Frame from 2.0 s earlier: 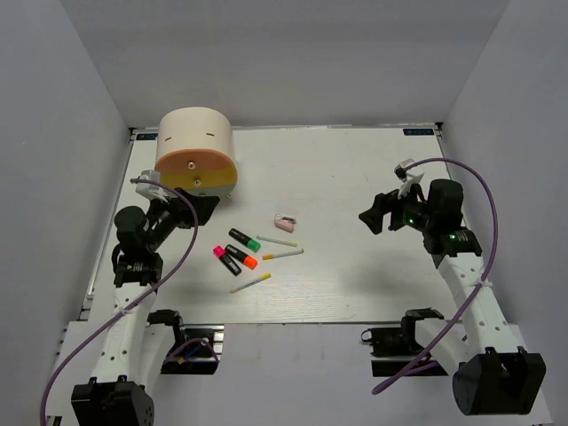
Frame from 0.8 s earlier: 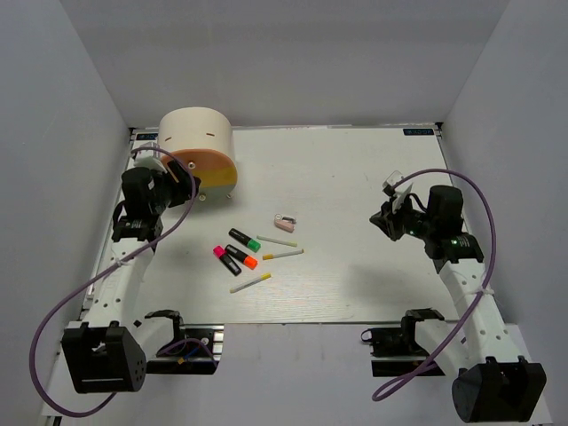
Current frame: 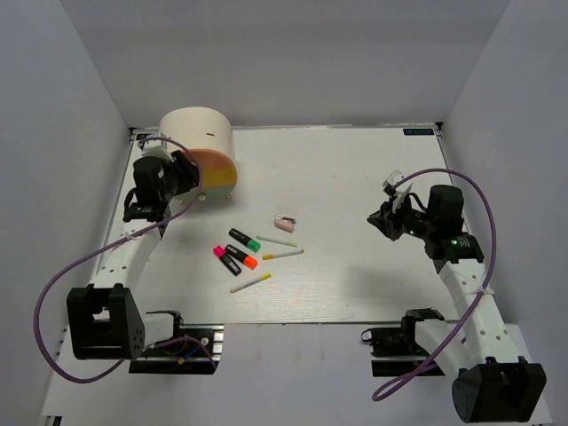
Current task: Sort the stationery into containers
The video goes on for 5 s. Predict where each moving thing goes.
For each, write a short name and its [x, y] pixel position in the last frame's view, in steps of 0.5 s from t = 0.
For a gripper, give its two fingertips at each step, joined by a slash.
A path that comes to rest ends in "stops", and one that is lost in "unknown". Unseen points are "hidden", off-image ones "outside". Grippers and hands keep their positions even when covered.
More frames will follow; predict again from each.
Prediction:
robot's left gripper: [186, 173]/[200, 169] [186, 170]/[198, 166] [183, 162]/[195, 157] [183, 161]/[195, 157] [183, 165]/[195, 160] [184, 163]/[195, 159] [188, 162]/[194, 160] [186, 171]/[193, 169] [184, 180]/[195, 177] [177, 186]/[200, 180] [181, 188]/[200, 183]
robot's right gripper: [368, 218]/[369, 216] [368, 217]/[369, 215] [368, 217]/[369, 216] [368, 217]/[369, 216] [367, 218]/[369, 216] [367, 218]/[369, 216] [367, 218]/[369, 216] [367, 218]/[369, 216] [367, 219]/[369, 216] [362, 226]/[368, 219] [361, 230]/[366, 222]

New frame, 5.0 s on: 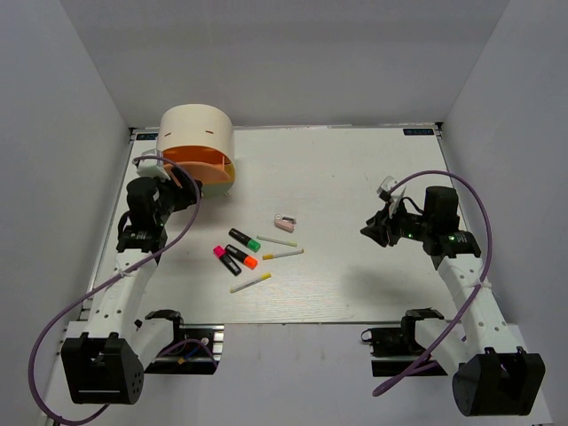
pink mini stapler: [285, 223] [285, 223] [285, 223] [285, 223] [285, 223] [284, 220] [277, 208] [237, 177] hidden hidden hidden
robot's left gripper: [180, 187]/[200, 182] [179, 190]/[198, 185] [182, 207]/[205, 203] [177, 209]/[203, 208] [179, 209]/[205, 210] [180, 209]/[205, 210] [177, 210]/[203, 210] [165, 212]/[191, 209] stops
robot's right gripper: [361, 230]/[366, 222] [360, 230]/[366, 222] [348, 237]/[352, 227] [298, 231]/[306, 213] [281, 227]/[292, 208] [282, 224]/[287, 215] [280, 218]/[283, 211] [234, 160]/[237, 150] [218, 166]/[220, 155] [205, 161]/[208, 151] [198, 161]/[203, 142]

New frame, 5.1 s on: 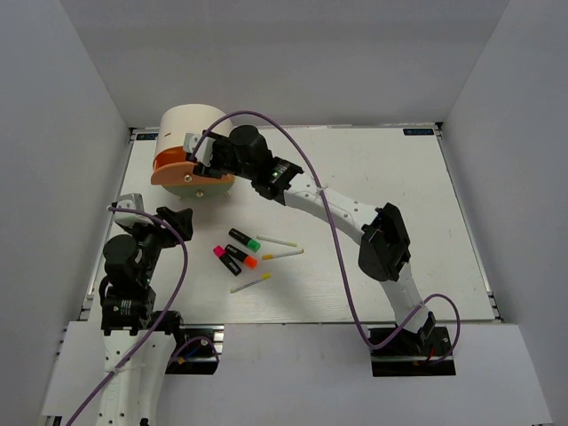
orange rounded drawer: [192, 168] [192, 168] [192, 168] [192, 168] [192, 166] [193, 162] [193, 159] stops
robot's left gripper: [163, 213]/[189, 209] [176, 210]/[191, 207] [184, 204]/[200, 200] [183, 189]/[201, 185] [183, 182]/[199, 178] [182, 173]/[198, 168] [184, 169]/[200, 165] [185, 164]/[201, 159] [186, 166]/[201, 161] [186, 175]/[202, 170] [190, 179]/[203, 175]
robot's right gripper: [197, 161]/[202, 142] [211, 149]/[211, 148] [286, 202]/[287, 200] [300, 232]/[301, 230] [301, 236]/[302, 233] stops

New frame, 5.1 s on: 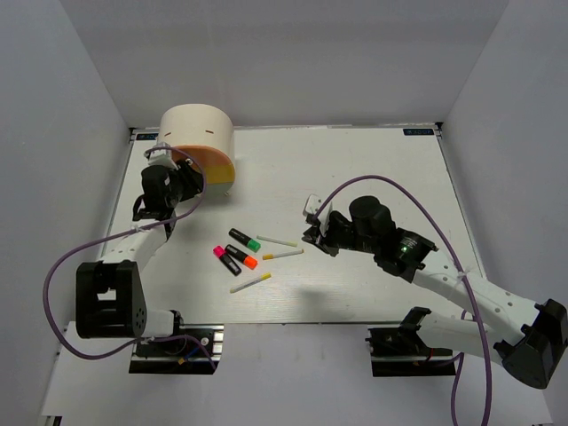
robot's left gripper: [191, 180]/[204, 176] [190, 178]/[202, 173] [190, 181]/[201, 176] [191, 179]/[201, 175] [194, 179]/[200, 177] [193, 186]/[199, 184] [191, 194]/[197, 192] [184, 198]/[203, 191] [182, 208]/[201, 200] [161, 215]/[187, 211] [158, 217]/[185, 214]
robot's right gripper: [302, 238]/[303, 234] [301, 237]/[303, 234] [301, 237]/[303, 234] [301, 238]/[303, 234] [301, 239]/[303, 236] [301, 239]/[303, 236] [301, 239]/[303, 236] [300, 241]/[303, 234] [296, 248]/[296, 247] [253, 251]/[256, 241] [238, 243]/[242, 234]

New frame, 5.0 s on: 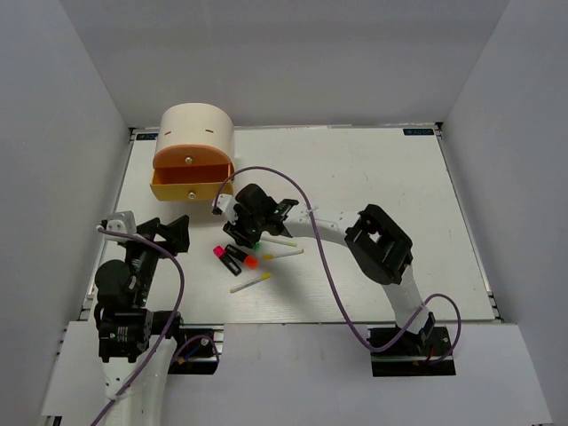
green-capped highlighter: [244, 240] [244, 240] hidden hidden hidden hidden hidden hidden [213, 180] stops
robot's left gripper: [158, 217]/[185, 214] [159, 217]/[186, 215] [159, 217]/[186, 215] [160, 218]/[186, 216] [160, 218]/[186, 216] [158, 218]/[185, 216] [158, 218]/[185, 216] [174, 215]/[193, 214] [204, 235]/[216, 231] [220, 260]/[234, 253] [223, 262]/[240, 256]
robot's right gripper: [238, 243]/[242, 234] [241, 244]/[246, 234] [247, 246]/[250, 240] [243, 216]/[246, 207] [225, 190]/[227, 180] [211, 176]/[212, 167] [208, 186]/[210, 169] [223, 170]/[223, 170] [295, 205]/[300, 198] [308, 207]/[309, 207] [317, 204]/[318, 203]

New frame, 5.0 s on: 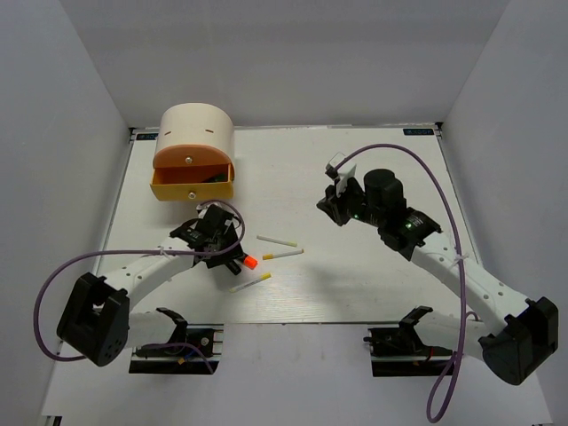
pink-capped highlighter: [227, 260] [227, 260] [227, 260] [226, 260] [229, 244] hidden hidden [201, 167] hidden hidden hidden
robot's left gripper: [224, 261]/[241, 255] [222, 261]/[237, 255] [220, 263]/[233, 258] [220, 263]/[229, 260] [227, 243]/[236, 240] [215, 193]/[223, 188] [202, 176]/[208, 168] [198, 172]/[202, 164] [196, 176]/[199, 167] [195, 180]/[200, 162] [195, 165]/[212, 146]
robot's right gripper: [317, 204]/[318, 203] [318, 204]/[319, 202] [318, 204]/[320, 202] [319, 205]/[321, 203] [319, 204]/[321, 202] [319, 204]/[321, 202] [319, 205]/[320, 203] [319, 206]/[320, 204] [319, 206]/[320, 204] [319, 206]/[320, 204] [304, 222]/[309, 213]

